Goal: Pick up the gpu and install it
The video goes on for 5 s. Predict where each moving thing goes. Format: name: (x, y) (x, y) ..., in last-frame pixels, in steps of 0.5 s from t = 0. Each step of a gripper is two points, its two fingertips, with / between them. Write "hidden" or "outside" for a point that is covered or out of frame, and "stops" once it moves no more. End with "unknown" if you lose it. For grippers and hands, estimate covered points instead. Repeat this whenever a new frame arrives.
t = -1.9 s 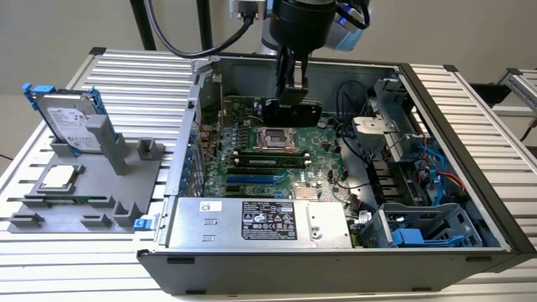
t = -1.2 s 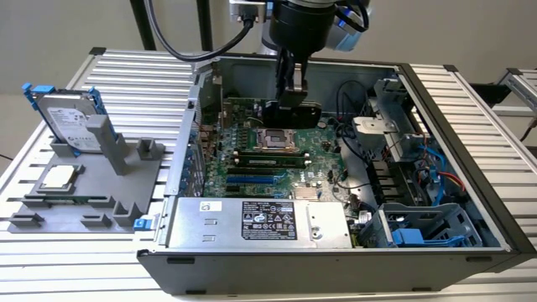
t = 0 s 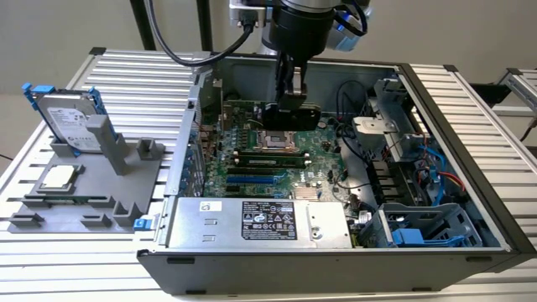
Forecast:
graphics card with black cooler: (272, 116) (271, 117) (271, 118) (271, 119) (271, 120) (271, 121) (271, 122) (270, 123) stops
gripper: (283, 113)/(283, 113) (283, 115)/(283, 115) (283, 116)/(283, 116) (283, 117)/(283, 117) (282, 118)/(282, 118) (282, 119)/(282, 119) (282, 119)/(282, 119) (282, 121)/(282, 121) stops

